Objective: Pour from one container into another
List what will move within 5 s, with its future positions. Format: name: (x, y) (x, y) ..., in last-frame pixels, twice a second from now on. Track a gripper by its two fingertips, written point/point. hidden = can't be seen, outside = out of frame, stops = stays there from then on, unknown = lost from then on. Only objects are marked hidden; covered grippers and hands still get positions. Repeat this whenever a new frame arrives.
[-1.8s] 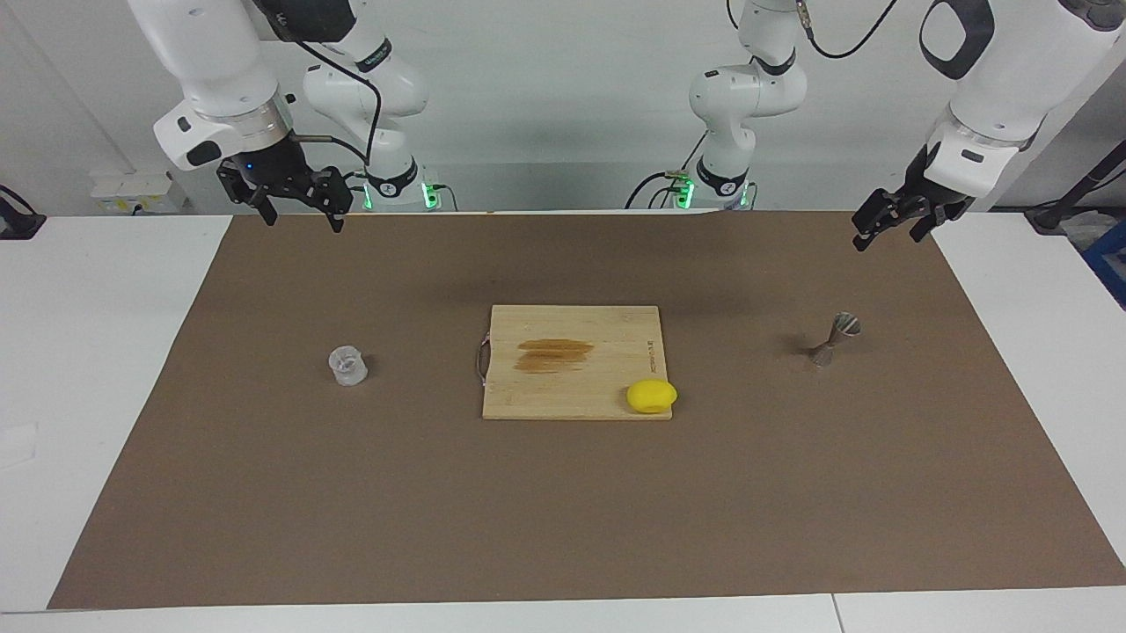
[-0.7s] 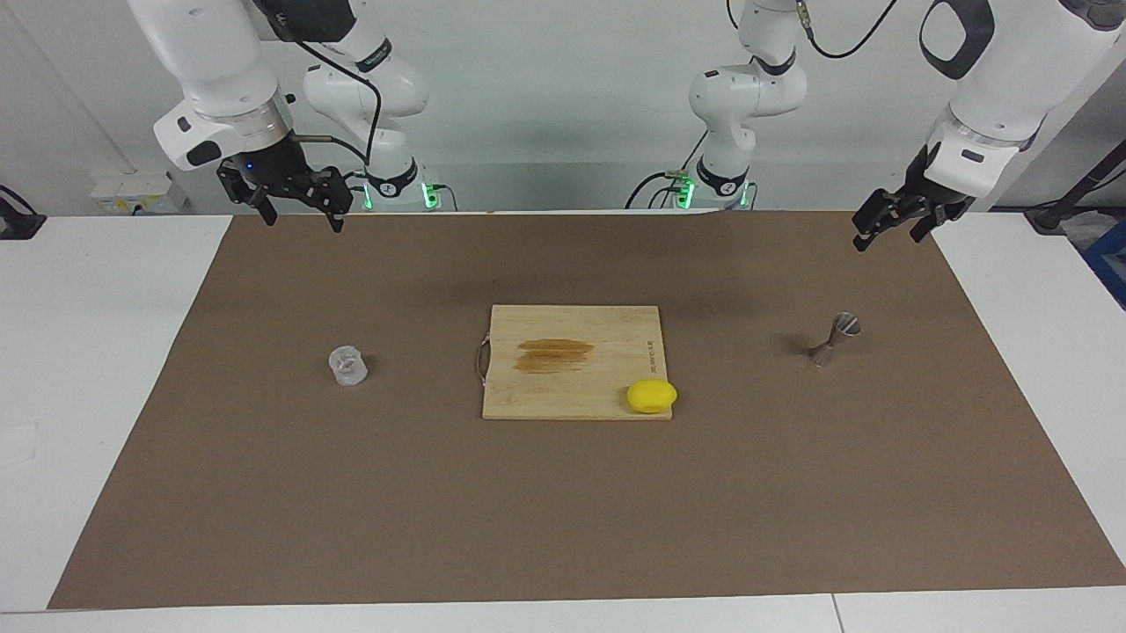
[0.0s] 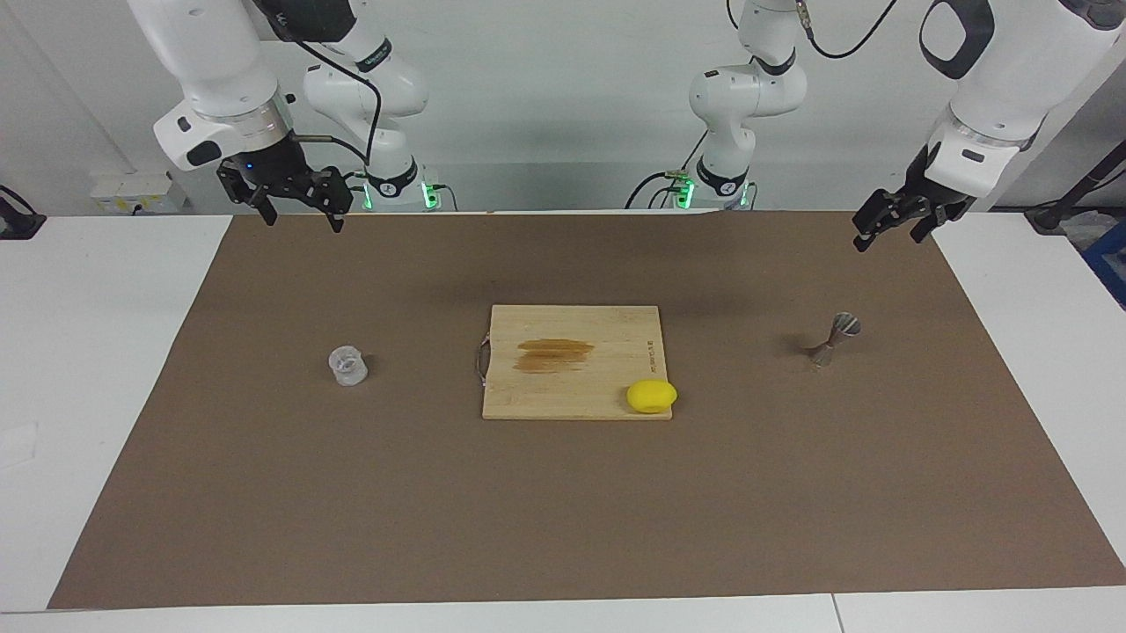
robot's left gripper: (864, 246)/(916, 237) (868, 253)/(920, 244) (864, 275)/(915, 266) (854, 296)/(904, 289) (855, 293)/(905, 287) (846, 289)/(896, 283) (834, 291)/(885, 285) (833, 286)/(886, 288) (853, 274)/(905, 297) (866, 270)/(913, 305) (879, 274)/(924, 312)

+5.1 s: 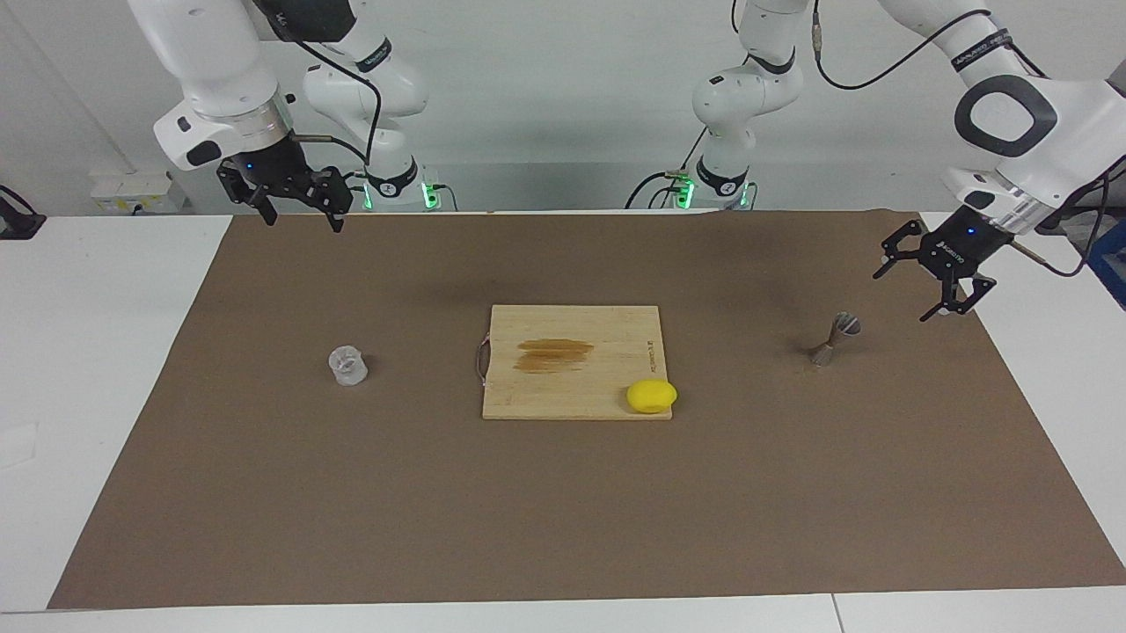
robot's left gripper: (881, 278)/(925, 317) (869, 289)/(906, 330) (838, 307)/(864, 351) (829, 309)/(852, 353) (821, 302)/(838, 346) (828, 306)/(851, 350) (837, 298)/(863, 339) (832, 300)/(859, 341) (833, 302)/(858, 342) (833, 310)/(850, 337) (834, 313)/(849, 335)

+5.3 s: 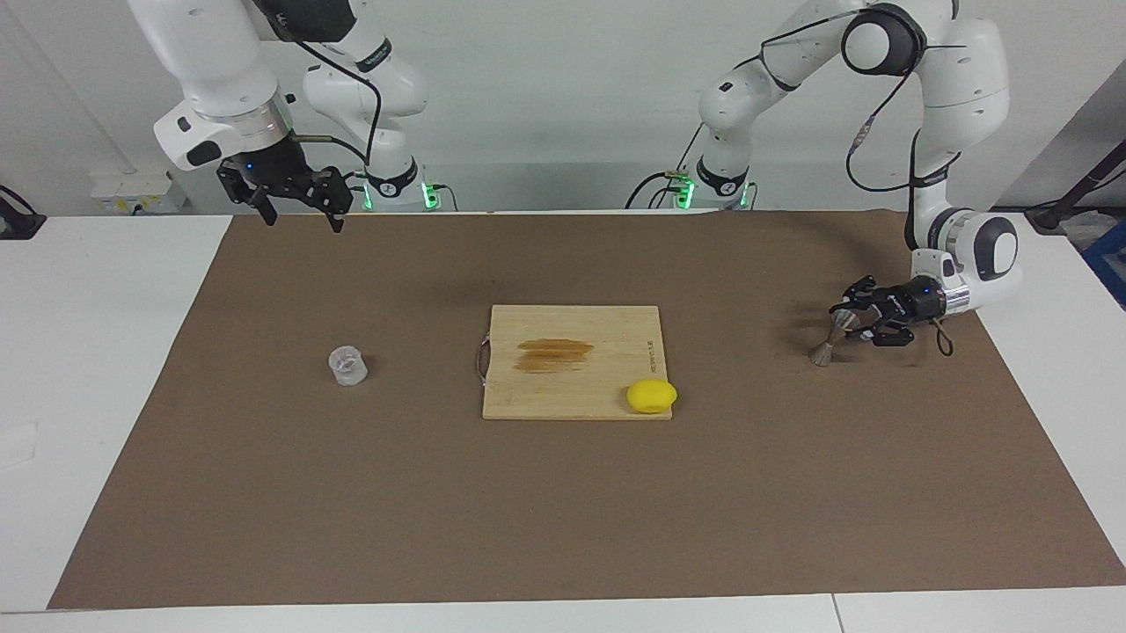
metal jigger: (834, 339) (830, 339) (811, 340) (793, 341) (725, 339) (682, 329) (627, 326) (575, 326) (551, 328) stops
robot's left gripper: (835, 312)/(849, 335) (832, 314)/(846, 337) (825, 315)/(838, 339) (796, 315)/(806, 340) (727, 314)/(733, 341) (689, 303)/(694, 329) (625, 301)/(632, 328) (569, 302)/(576, 329) (542, 305)/(550, 330) (536, 312)/(546, 336) (537, 309)/(549, 341)

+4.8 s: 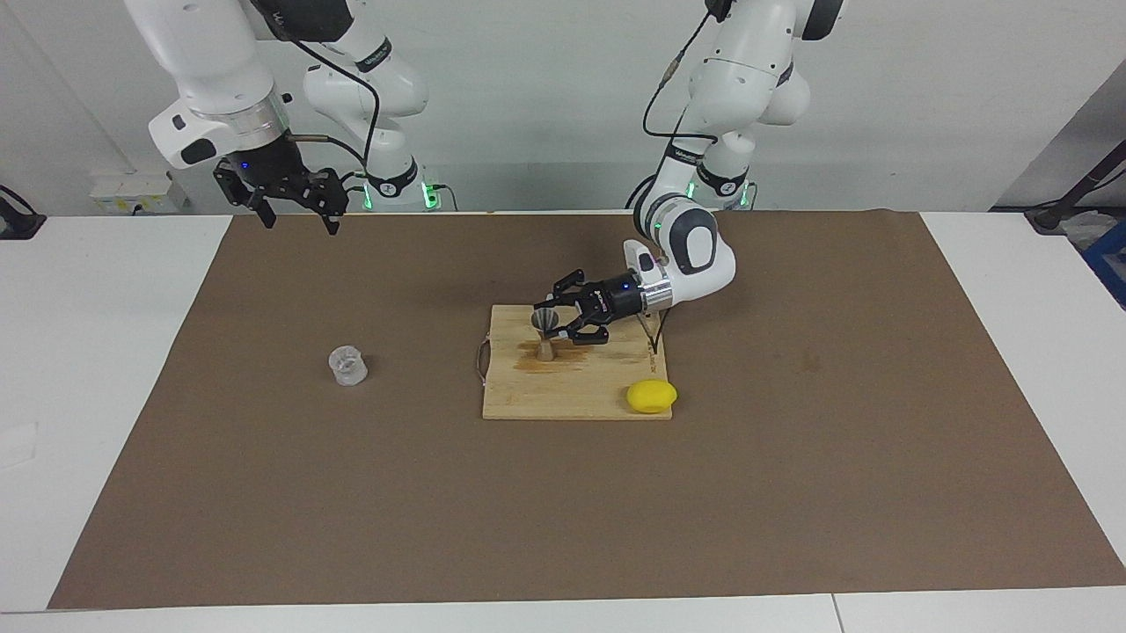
robot's left gripper: (536, 313)/(545, 337) (544, 306)/(561, 350) (579, 316)/(596, 358) (614, 305)/(630, 346) (667, 296)/(683, 335) (733, 276)/(744, 314) (794, 260)/(802, 299) (850, 242)/(863, 285) (876, 232)/(896, 277) (871, 242)/(900, 287) (860, 241)/(905, 280)
robot's right gripper: (273, 223)/(332, 229) (271, 223)/(329, 229) (273, 223)/(329, 234) (270, 225)/(323, 240) (265, 226)/(317, 241) (262, 225)/(315, 242) (241, 248)/(279, 276) (240, 298)/(262, 332) (265, 336)/(283, 371) (308, 353)/(321, 390) (328, 356)/(335, 396)

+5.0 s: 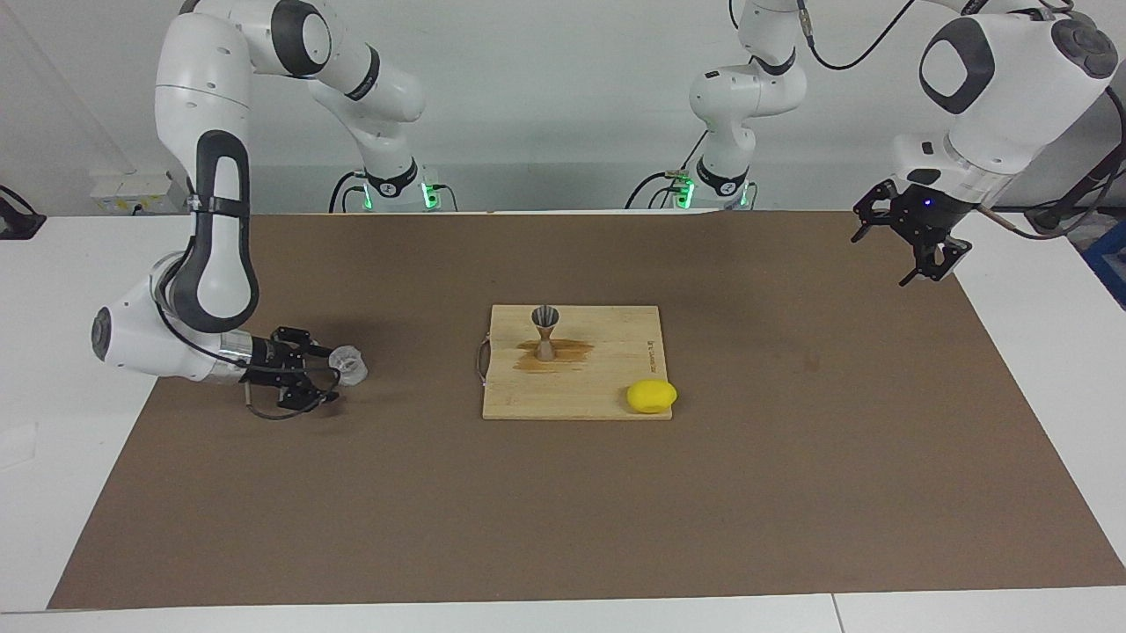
small clear cup: (348, 366) (348, 366) (350, 366) (363, 350) (426, 335) (478, 326) (507, 321) (512, 321) stops
robot's left gripper: (860, 241)/(907, 279) (875, 241)/(934, 265) (880, 246)/(939, 252) (882, 245)/(938, 244) (884, 232)/(940, 230) (891, 231)/(946, 228) (885, 236)/(941, 232) (880, 247)/(936, 243) stops
robot's right gripper: (329, 356)/(336, 396) (341, 352)/(346, 391) (351, 360)/(353, 383) (357, 346)/(357, 370) (426, 330)/(427, 355) (473, 323)/(476, 347) (494, 318)/(499, 341) (499, 321)/(506, 343) (507, 319)/(514, 340) stops

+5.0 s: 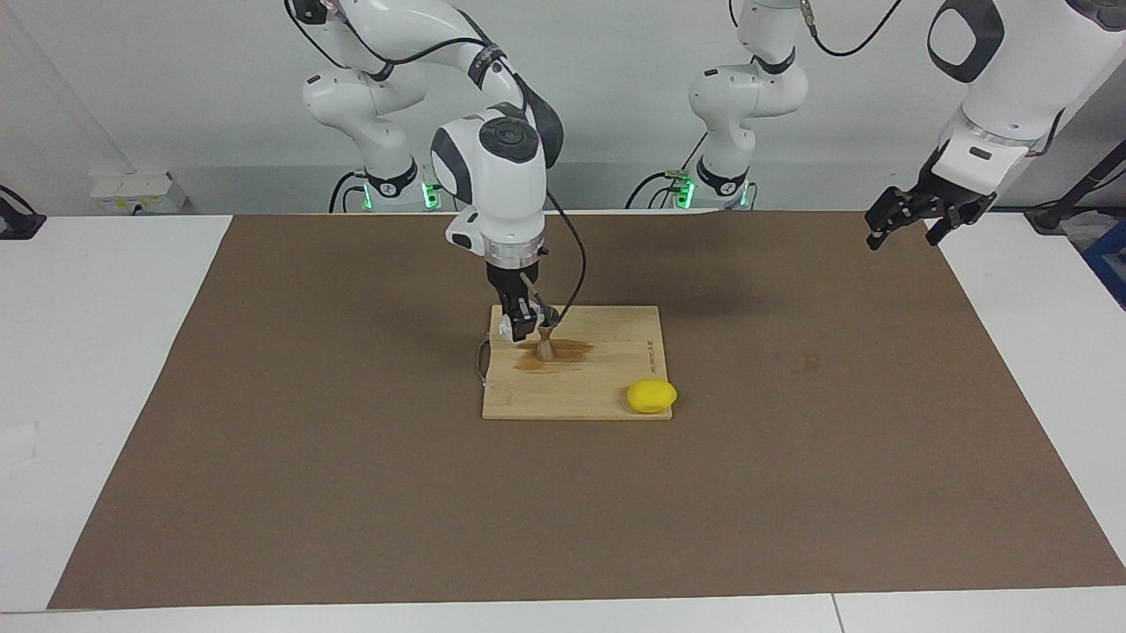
small clear cup: (521, 322) (520, 322) (515, 319) (510, 318) (485, 326) (414, 344) (376, 352) (357, 363) stops
robot's right gripper: (509, 318)/(518, 338) (507, 318)/(516, 339) (505, 315)/(513, 336) (505, 313)/(511, 335) (481, 321)/(485, 345) (415, 337)/(415, 361) (377, 347)/(375, 370) (359, 359)/(356, 382) (347, 353)/(340, 389) (320, 344)/(312, 384) (305, 315)/(321, 343)

